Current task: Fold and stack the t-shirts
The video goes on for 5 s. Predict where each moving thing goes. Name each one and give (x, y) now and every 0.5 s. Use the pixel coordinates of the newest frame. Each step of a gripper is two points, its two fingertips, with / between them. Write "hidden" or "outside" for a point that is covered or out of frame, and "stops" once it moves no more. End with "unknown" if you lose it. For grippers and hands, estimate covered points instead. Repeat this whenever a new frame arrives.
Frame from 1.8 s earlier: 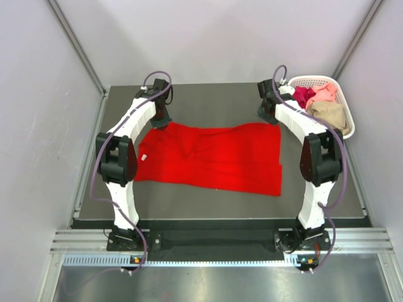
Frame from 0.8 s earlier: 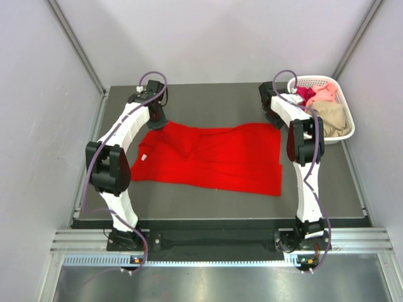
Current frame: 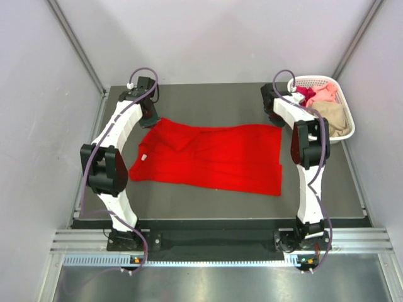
robot's left gripper: (151, 127)/(151, 127) (146, 131)/(146, 131) (143, 149)/(143, 149) (139, 161)/(139, 161) (138, 171)/(140, 171) (151, 145)/(157, 143) (160, 139)/(165, 137) (159, 138)/(163, 136) (157, 139)/(162, 136) (156, 133)/(161, 130) (163, 140)/(169, 137)
robot's right gripper: (283, 126)/(283, 126) (283, 132)/(283, 132) (279, 144)/(279, 144) (280, 157)/(280, 157) (280, 161)/(284, 162) (277, 156)/(279, 157) (274, 159)/(282, 161) (273, 144)/(280, 146) (275, 145)/(281, 146) (276, 145)/(281, 145) (278, 149)/(279, 149)

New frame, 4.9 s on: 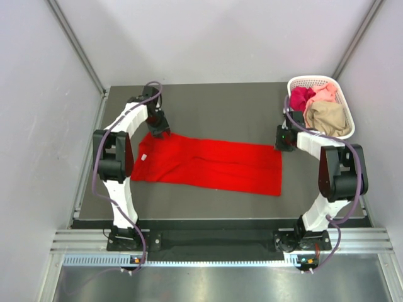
robot's left gripper: (164, 138)/(169, 136) (157, 146)/(162, 143) (155, 146)/(160, 143) (147, 141)/(153, 137) (153, 140)/(158, 136) (149, 133)/(154, 130) (154, 132)/(159, 130) (155, 133)/(155, 133) (152, 133)/(152, 133) (134, 129)/(140, 126) (148, 155)/(153, 153)
robot's right gripper: (276, 149)/(280, 149) (280, 145)/(280, 145) (281, 144)/(284, 144) (274, 158)/(275, 158) (276, 159)/(278, 160) (271, 135)/(276, 135) (271, 143)/(278, 142) (276, 143)/(276, 143) (278, 141)/(278, 141) (268, 127)/(275, 128) (213, 154)/(218, 156)

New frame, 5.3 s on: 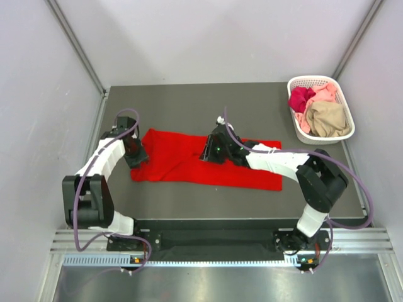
robot's left gripper: (141, 167)/(147, 164) (150, 179)/(156, 175) (151, 177)/(154, 175) (152, 167)/(152, 167) (144, 175)/(151, 170) (149, 179)/(155, 175) (153, 170)/(153, 170) (158, 139)/(158, 139) stops
robot's right gripper: (200, 158)/(205, 159) (200, 156)/(205, 156) (201, 156)/(207, 156) (197, 159)/(204, 160) (185, 162)/(191, 162) (184, 161)/(190, 161) (184, 159)/(190, 159) (182, 162)/(187, 161) (165, 163)/(171, 160) stops

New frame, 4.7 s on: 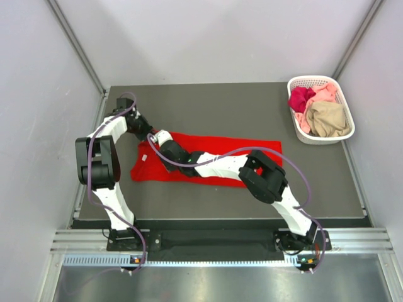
robot's left gripper: (159, 137)/(159, 137) (160, 137)/(160, 137) (156, 139)/(156, 139) (151, 149)/(151, 149) (150, 169)/(150, 169) (140, 149)/(146, 145) (152, 140)/(157, 137) (149, 135)/(153, 132) (148, 135)/(152, 132) (142, 134)/(148, 129) (156, 160)/(162, 156)
robot's right gripper: (166, 163)/(172, 159) (168, 163)/(169, 162) (174, 162)/(174, 162) (177, 164)/(177, 164) (183, 176)/(183, 176) (180, 176)/(184, 172) (199, 150)/(204, 149) (240, 137)/(244, 138) (255, 139)/(258, 140) (255, 138)/(261, 140) (251, 142)/(268, 146)

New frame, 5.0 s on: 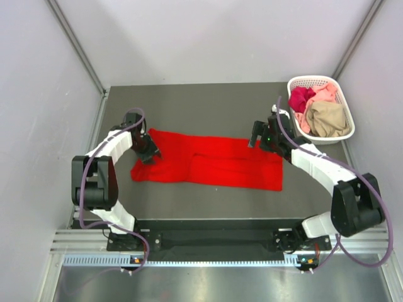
red t-shirt: (208, 160) (208, 160) (207, 160) (206, 160) (206, 160) (206, 160) (206, 160) (206, 159) (203, 156) (199, 148) (198, 147)
robot's left gripper: (156, 163)/(161, 158) (152, 170)/(158, 166) (147, 164)/(153, 161) (147, 164)/(153, 160) (141, 155)/(147, 150) (143, 145)/(148, 141) (140, 135)/(146, 132) (141, 139)/(143, 139) (144, 126)/(144, 126) (148, 109)/(148, 109) (131, 114)/(139, 110)
robot's right gripper: (250, 142)/(269, 146) (246, 142)/(265, 146) (248, 146)/(268, 150) (270, 157)/(276, 159) (272, 157)/(278, 159) (255, 141)/(269, 144) (235, 142)/(249, 142) (233, 140)/(246, 140) (235, 137)/(249, 137) (237, 133)/(252, 133) (227, 166)/(236, 160)

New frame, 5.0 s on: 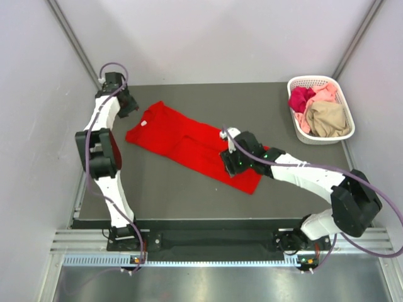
red t-shirt: (198, 147) (198, 147) (198, 147) (198, 147) (198, 147) (198, 147) (198, 147) (192, 146) (181, 143) (177, 144) (174, 144)
robot's left gripper: (129, 115)/(136, 110) (128, 146)/(134, 140) (129, 145)/(134, 140) (132, 142)/(132, 141) (132, 141)/(132, 141) (132, 140)/(132, 140) (132, 137)/(132, 137) (132, 123)/(132, 123) (130, 115)/(130, 115) (128, 112)/(128, 112) (122, 114)/(126, 110)
robot's right gripper: (226, 169)/(236, 163) (234, 184)/(241, 174) (240, 188)/(245, 179) (242, 193)/(244, 188) (242, 192)/(245, 185) (243, 191)/(246, 184) (242, 189)/(242, 189) (222, 192)/(222, 192) (200, 194)/(200, 194) (190, 197)/(190, 197) (181, 193)/(187, 190)

